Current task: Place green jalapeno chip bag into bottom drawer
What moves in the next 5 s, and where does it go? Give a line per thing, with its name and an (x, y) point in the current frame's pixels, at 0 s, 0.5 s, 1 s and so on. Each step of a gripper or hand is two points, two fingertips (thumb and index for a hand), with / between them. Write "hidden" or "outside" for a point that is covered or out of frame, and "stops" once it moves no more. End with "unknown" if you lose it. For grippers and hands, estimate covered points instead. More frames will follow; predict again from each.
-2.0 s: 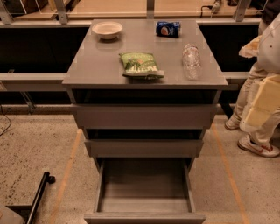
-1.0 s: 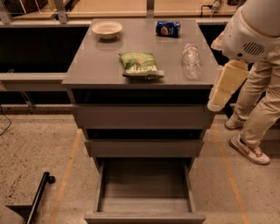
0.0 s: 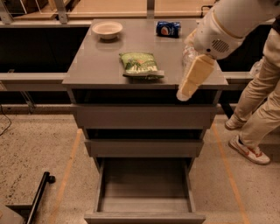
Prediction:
green jalapeno chip bag: (140, 66) (140, 66) (140, 66) (140, 66) (140, 66) (140, 66) (140, 66) (141, 66) (144, 68) (147, 73) (147, 83)
robot gripper: (182, 97)/(185, 42) (162, 89)/(168, 39) (154, 86)/(162, 39) (150, 86)/(160, 41) (146, 85)/(157, 44) (141, 84)/(154, 48) (142, 82)/(151, 58) (147, 77)/(151, 64) (150, 71)/(154, 63) (155, 73)/(158, 64) (156, 81)/(159, 72)
human hand: outside outside outside outside outside (250, 99)/(255, 106) (261, 116)/(264, 121) outside outside outside outside

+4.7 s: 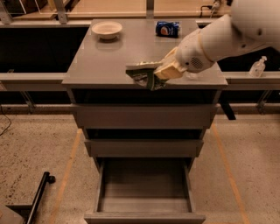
green jalapeno chip bag: (148, 75) (147, 87) (146, 99) (145, 111) (146, 131) (150, 147) (151, 154) (150, 158) (149, 168) (149, 178) (148, 182)
robot gripper: (156, 73)/(159, 64) (156, 84)/(159, 75) (155, 96)/(158, 86) (154, 108)/(157, 98) (154, 130)/(156, 121) (157, 147)/(159, 140) (157, 154)/(159, 147) (156, 158)/(158, 151) (154, 168)/(157, 161) (152, 178)/(155, 172) (151, 182)/(154, 177)

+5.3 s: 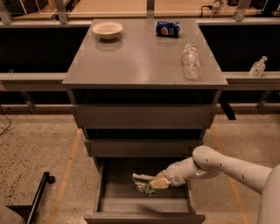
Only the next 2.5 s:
green jalapeno chip bag: (147, 183) (148, 184) (152, 185) (153, 189) (155, 193) (156, 196)
robot gripper: (151, 184)/(154, 179) (152, 185)/(155, 180) (154, 186)/(157, 181) (155, 189)/(160, 181) (156, 193)/(163, 182) (157, 195)/(164, 182)

